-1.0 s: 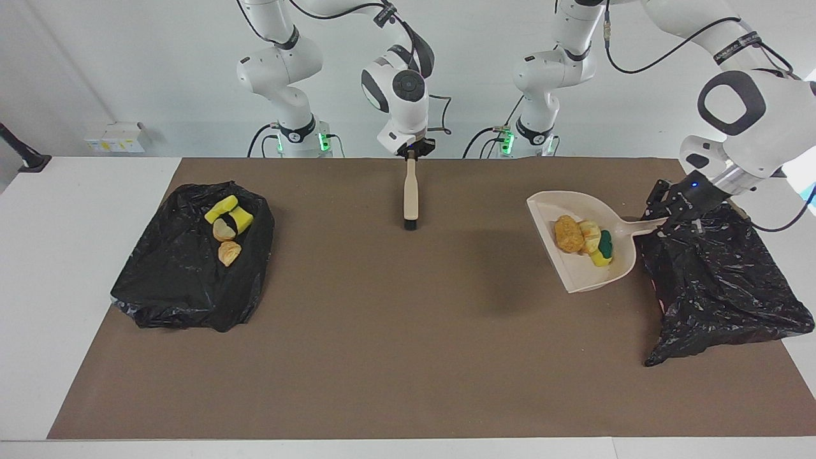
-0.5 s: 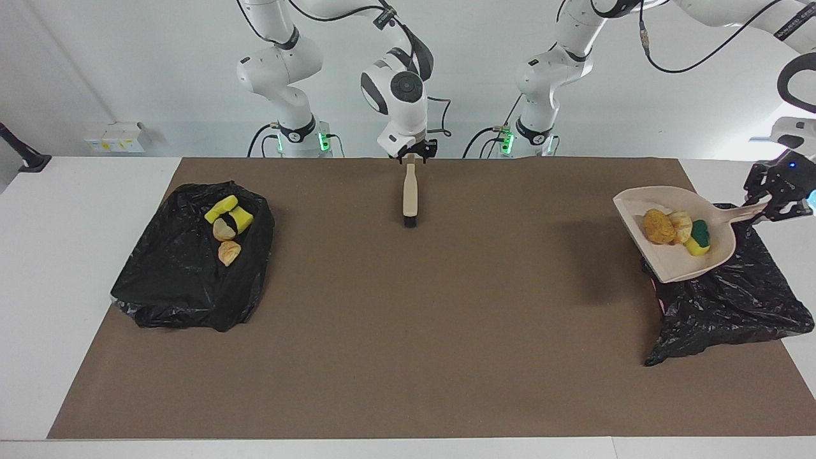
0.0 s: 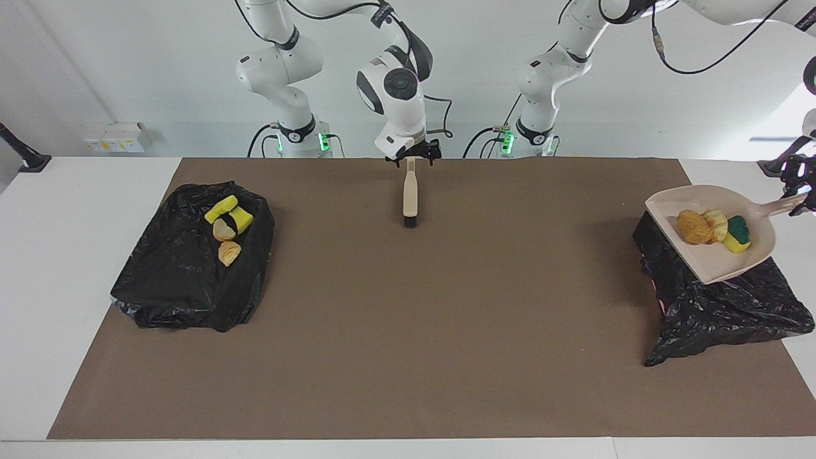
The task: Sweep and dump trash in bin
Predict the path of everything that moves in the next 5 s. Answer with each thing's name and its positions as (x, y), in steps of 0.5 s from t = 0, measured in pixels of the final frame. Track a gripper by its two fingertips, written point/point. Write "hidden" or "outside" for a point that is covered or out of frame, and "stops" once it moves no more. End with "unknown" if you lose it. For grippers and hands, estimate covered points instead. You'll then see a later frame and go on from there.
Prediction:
beige dustpan: (717, 231) (751, 240) (772, 242) (778, 239) (781, 227) (776, 223) (739, 231) (687, 241) (644, 257) (582, 272) (520, 271)
orange-brown food piece: (694, 227) (684, 248) (680, 256) (680, 256) (680, 256) (680, 256) (680, 256) hidden hidden (680, 256) (680, 256)
pale yellow food piece: (715, 226) (703, 241) (708, 247) (716, 247) (715, 246) (714, 246) hidden (714, 246) stops
yellow and green sponge piece: (737, 233) (767, 240) (773, 244) (763, 247) (732, 264) (720, 272) hidden (720, 272) stops
robot's left gripper: outside outside outside outside outside outside outside (736, 195)/(747, 205) (670, 211)/(683, 219) (586, 215)/(600, 220) (502, 203)/(515, 206)
robot's right gripper: (399, 163)/(430, 161) (387, 157)/(422, 156) (317, 160)/(357, 158) (237, 166)/(281, 164) (185, 163)/(230, 162) (179, 154)/(226, 154) (179, 156)/(226, 156) (178, 150)/(225, 150) stops

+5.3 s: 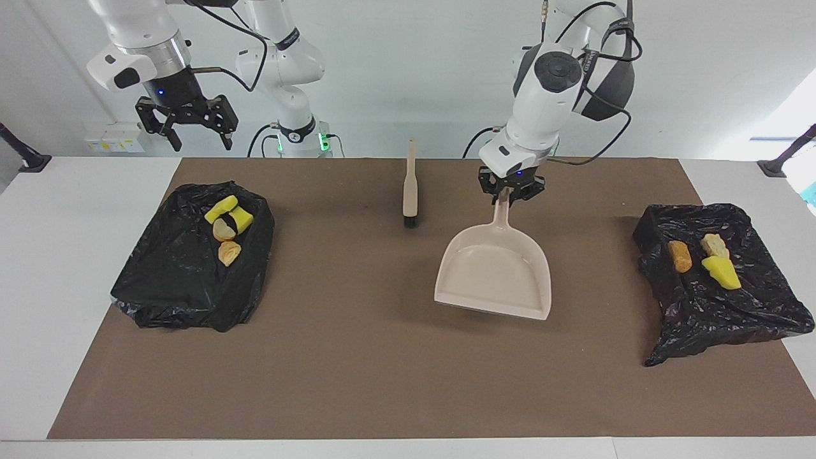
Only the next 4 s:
beige dustpan: (495, 265) (441, 278) (413, 288) stops
robot's left gripper: (464, 209)/(476, 211) (423, 230)/(435, 230) (400, 241)/(424, 241) (451, 260)/(489, 256) (537, 260)/(577, 258) (616, 235)/(658, 237) (619, 208)/(662, 212) (607, 184)/(653, 188) (608, 179)/(652, 183)

